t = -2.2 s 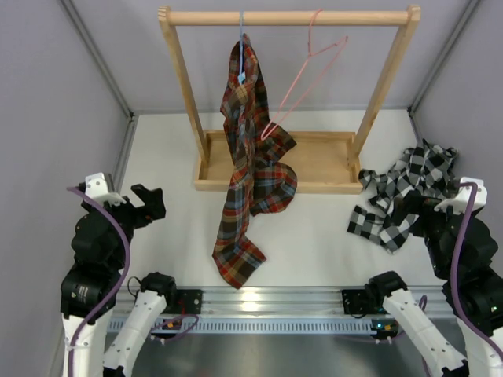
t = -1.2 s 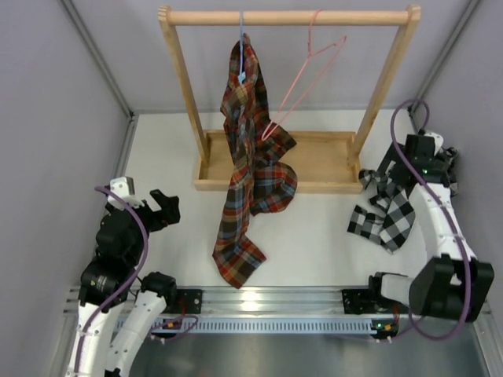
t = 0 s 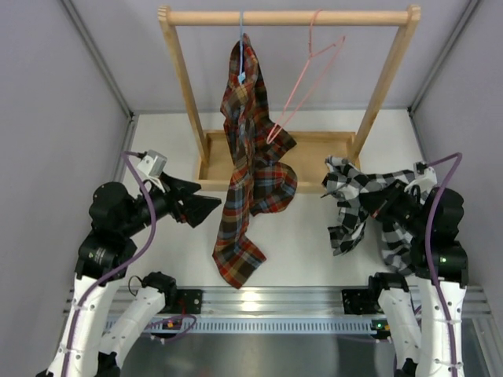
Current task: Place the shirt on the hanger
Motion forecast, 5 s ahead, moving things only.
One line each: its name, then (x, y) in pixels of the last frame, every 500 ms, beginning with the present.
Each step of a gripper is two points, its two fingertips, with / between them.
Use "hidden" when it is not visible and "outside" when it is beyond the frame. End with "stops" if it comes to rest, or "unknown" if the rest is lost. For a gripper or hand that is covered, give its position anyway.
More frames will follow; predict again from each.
black and white checkered shirt: (376, 207) (354, 230) (346, 237) (333, 246) (338, 241) (333, 243) (317, 247) (319, 245) (345, 224) (346, 228) (352, 224)
robot's left gripper: (201, 185)/(220, 199) (246, 181)/(259, 203) (255, 179)/(282, 196) (218, 174)/(247, 188) (233, 189)/(259, 208) (229, 195)/(254, 215) (203, 182)/(233, 193) (210, 189)/(238, 200) (217, 196)/(243, 211) (204, 196)/(232, 208) (206, 205)/(233, 217)
robot's right gripper: (357, 195)/(357, 195) (335, 211)/(335, 211) (307, 241)/(318, 239) (346, 193)/(372, 198) (389, 196)/(408, 210) (371, 203)/(371, 203) (302, 196)/(302, 196) (295, 180)/(295, 180) (424, 147)/(449, 165) (297, 237)/(320, 226) (290, 254)/(306, 246)

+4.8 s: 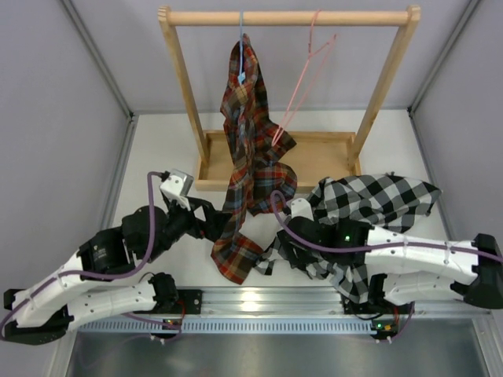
black and white checkered shirt: (352, 224) (352, 224) (352, 225) (349, 227) (339, 224) (330, 206) (279, 215) (289, 236) stops
robot's left gripper: (204, 201)/(231, 213) (204, 207)/(230, 220) (240, 209)/(261, 229) (287, 200)/(305, 225) (306, 198)/(317, 209) (300, 166)/(300, 166) (278, 156)/(278, 156) (309, 205)/(309, 205) (296, 199)/(296, 199) (295, 195)/(295, 195) (287, 192)/(301, 199)
robot's right gripper: (288, 255)/(306, 245) (298, 253)/(300, 252) (306, 235)/(306, 235) (334, 215)/(334, 215) (342, 212)/(342, 212) (349, 178)/(349, 178) (341, 160)/(341, 160) (364, 209)/(364, 209) (342, 202)/(362, 200) (342, 204)/(357, 204) (352, 209)/(352, 209)

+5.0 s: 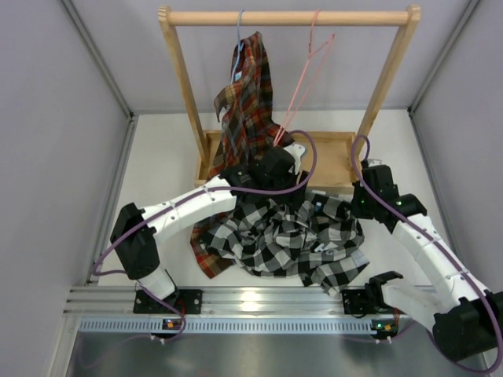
pink wire hanger: (308, 78) (308, 78) (308, 78) (307, 78) (305, 78) (311, 76) (307, 78) (313, 81) (311, 83) (324, 85) (324, 82)
robot's left gripper: (285, 191)/(303, 200) (282, 203)/(299, 212) (294, 199)/(300, 202) (297, 200)/(302, 202) (295, 192)/(295, 192) (294, 194)/(294, 194) (275, 214)/(275, 214) (279, 216)/(279, 216) (284, 221)/(284, 221) stops
robot's right gripper: (352, 209)/(352, 209) (356, 203)/(356, 203) (352, 203)/(352, 203) (351, 202)/(351, 202) (351, 202)/(351, 202) (338, 197)/(350, 197) (306, 134)/(331, 131) (305, 100)/(318, 98) (321, 104)/(321, 104) (326, 100)/(326, 100) (327, 97)/(327, 97)

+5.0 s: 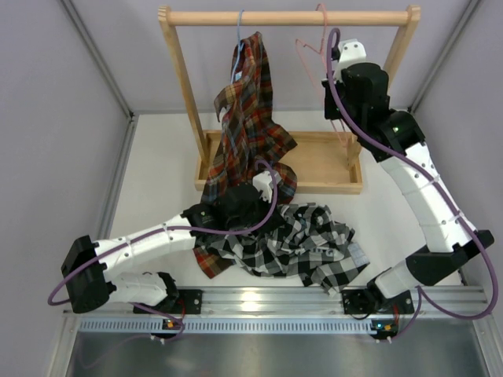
black and white checkered shirt: (289, 243) (289, 242) (288, 238) (285, 230) (284, 231) (281, 229) (292, 227) (315, 217) (305, 230) (296, 237) (292, 229)
pink wire hanger: (324, 82) (332, 73) (348, 114) (370, 208) (357, 230) (346, 230) (369, 232) (402, 216) (360, 228) (328, 220) (325, 217)
robot's left gripper: (285, 221)/(285, 221) (283, 218)/(283, 218) (286, 198)/(286, 198) (285, 178)/(285, 178) (297, 187)/(297, 187) (304, 182)/(304, 182) (329, 203)/(329, 203) (345, 156)/(345, 156) (314, 197)/(314, 197) (293, 199)/(293, 199) (305, 189)/(305, 189)
robot's right gripper: (327, 96)/(327, 96) (333, 83)/(333, 83) (349, 110)/(349, 110) (376, 224)/(376, 224) (358, 243)/(358, 243) (344, 244)/(344, 244) (361, 246)/(361, 246) (415, 230)/(415, 230) (365, 244)/(365, 244) (331, 231)/(331, 231) (325, 226)/(325, 226)

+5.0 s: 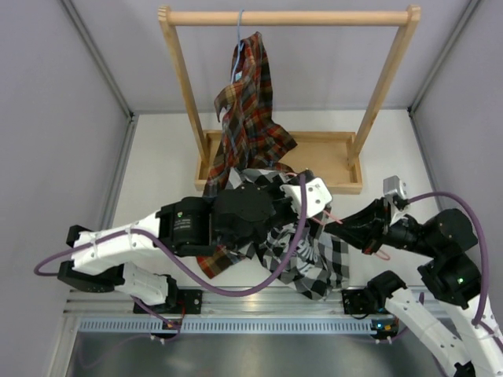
black and white checkered shirt: (292, 229) (292, 218) (304, 209) (305, 214) (305, 220) (302, 236) (297, 244) (292, 247) (288, 246) (286, 238) (284, 230)
pink wire hanger: (324, 218) (343, 211) (355, 206) (358, 211) (358, 221) (357, 235) (348, 250) (340, 255) (334, 254) (322, 216) (307, 176)
robot's left gripper: (303, 188)/(303, 188) (319, 194)/(319, 195) (322, 165)/(340, 209) (314, 134)/(324, 179) (335, 167)/(331, 203) (340, 196)/(332, 227) (329, 224)/(319, 249) (317, 237)/(312, 251) (313, 246)/(312, 247) (301, 207)/(302, 208) (284, 175)/(285, 176)
robot's right gripper: (325, 227)/(325, 227) (341, 221)/(341, 221) (353, 221)/(353, 221) (359, 225)/(359, 225) (359, 232)/(359, 232) (357, 244)/(357, 244) (351, 257)/(351, 257) (344, 260)/(344, 260) (339, 262)/(339, 262) (342, 252)/(354, 219) (326, 231)/(336, 224)

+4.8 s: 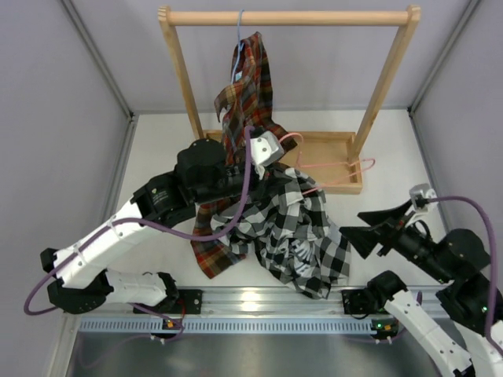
black and white checkered shirt: (284, 228) (283, 232) (282, 237) (282, 239) (286, 239) (290, 229) (318, 208) (330, 201) (308, 217) (317, 231) (323, 234)
pink wire hanger: (311, 172) (301, 182) (290, 192) (280, 203) (281, 205) (288, 191) (328, 161) (347, 153) (334, 186) (332, 209) (336, 218)
robot's left gripper: (290, 176)/(291, 177) (287, 172)/(288, 173) (278, 183)/(279, 184) (261, 211)/(261, 212) (261, 215)/(261, 216) (265, 202)/(266, 202) (324, 146)/(325, 147) (332, 149)/(333, 150) (325, 175)/(325, 176) (324, 196)/(324, 198) (334, 204)/(333, 205)
robot's right gripper: (342, 227)/(358, 214) (319, 222)/(325, 218) (324, 208)/(324, 208) (335, 187)/(335, 187) (339, 179)/(339, 179) (343, 170)/(343, 170) (339, 189)/(339, 189) (350, 202)/(358, 198) (359, 223)/(373, 204) (331, 190)/(336, 175) (332, 185)/(332, 181)

